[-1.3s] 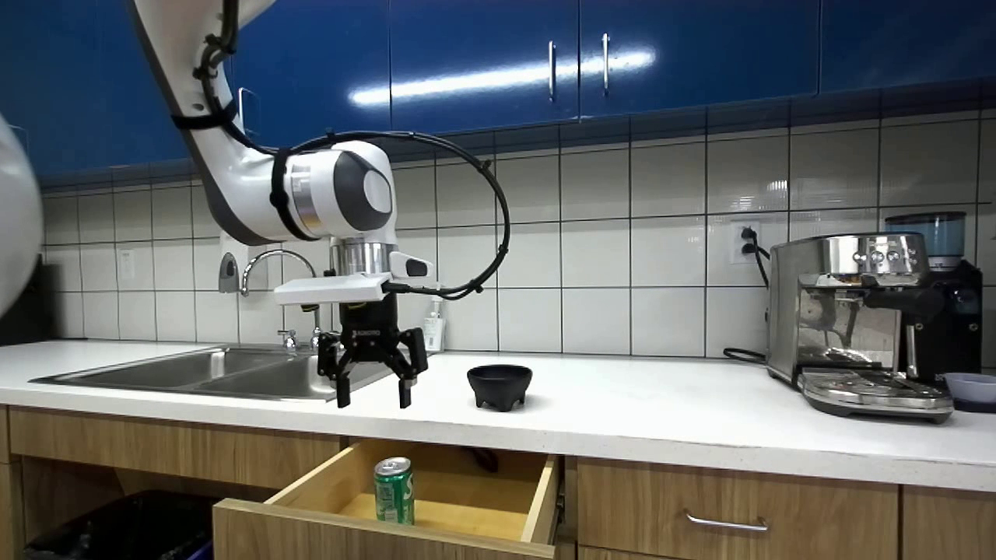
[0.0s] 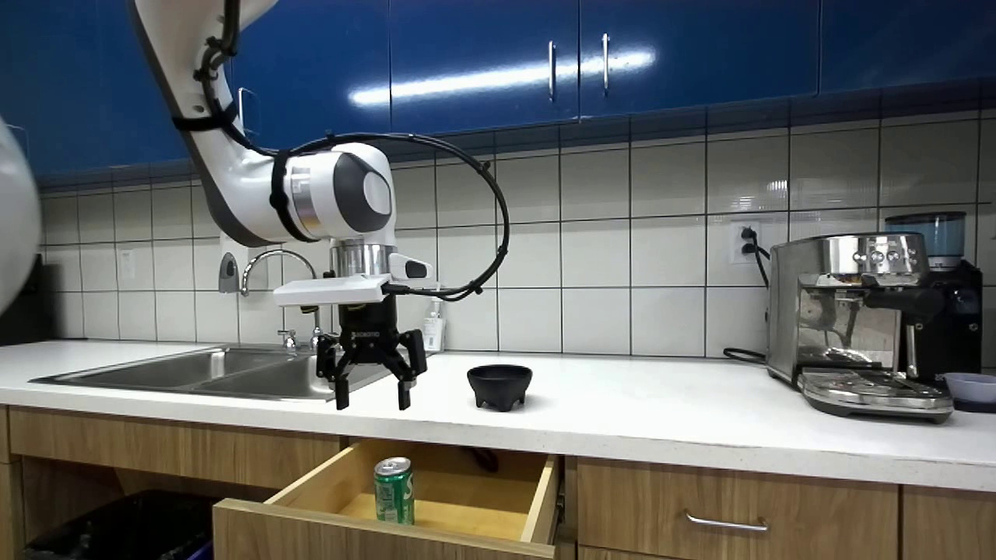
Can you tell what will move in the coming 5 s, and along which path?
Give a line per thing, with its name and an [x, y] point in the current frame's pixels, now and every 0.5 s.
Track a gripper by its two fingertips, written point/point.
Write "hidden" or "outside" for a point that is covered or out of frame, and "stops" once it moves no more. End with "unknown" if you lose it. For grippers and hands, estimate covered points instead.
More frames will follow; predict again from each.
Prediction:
gripper: [404, 408]/[345, 409] [393, 417]/[333, 418] [362, 451]/[299, 448] [347, 480]/[283, 474] [329, 508]/[263, 499] [315, 534]/[246, 524] [324, 538]/[255, 529] [331, 547]/[262, 539] [350, 535]/[283, 531] [364, 526]/[301, 522] [380, 515]/[321, 511]

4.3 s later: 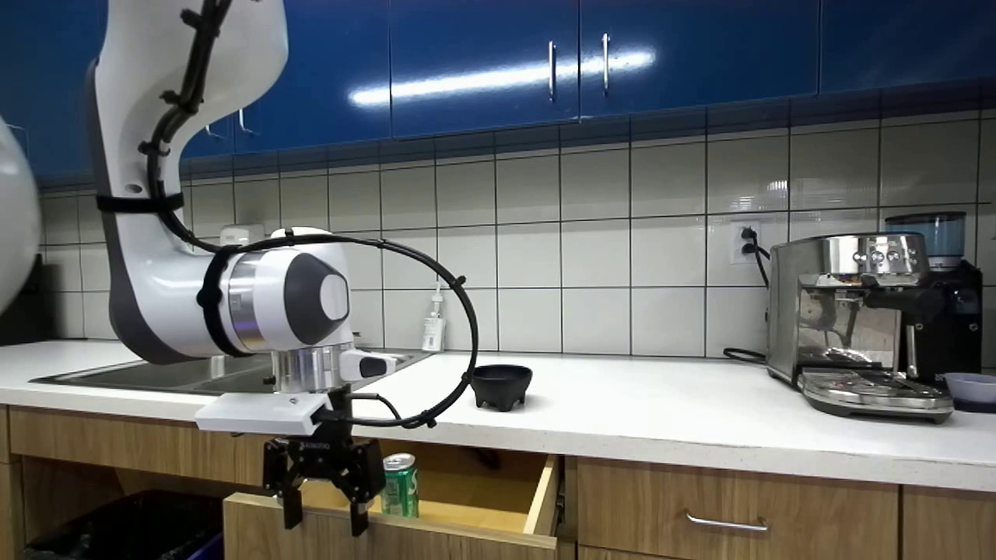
wooden drawer with metal handle: [414, 520] [419, 516] [423, 512] [428, 508] [431, 505] [434, 503] stops
green soda can: [400, 490] [407, 484] [412, 479] [417, 474] [420, 471] [422, 468] stops
gripper: [358, 530]/[294, 526] [375, 518]/[315, 514] [390, 510]/[332, 506] [401, 503]/[345, 498] [412, 492]/[358, 488] [424, 484]/[370, 482] [432, 479]/[378, 478] [420, 475]/[366, 471] [401, 453]/[345, 448] [395, 417]/[337, 414] [405, 405]/[343, 404]

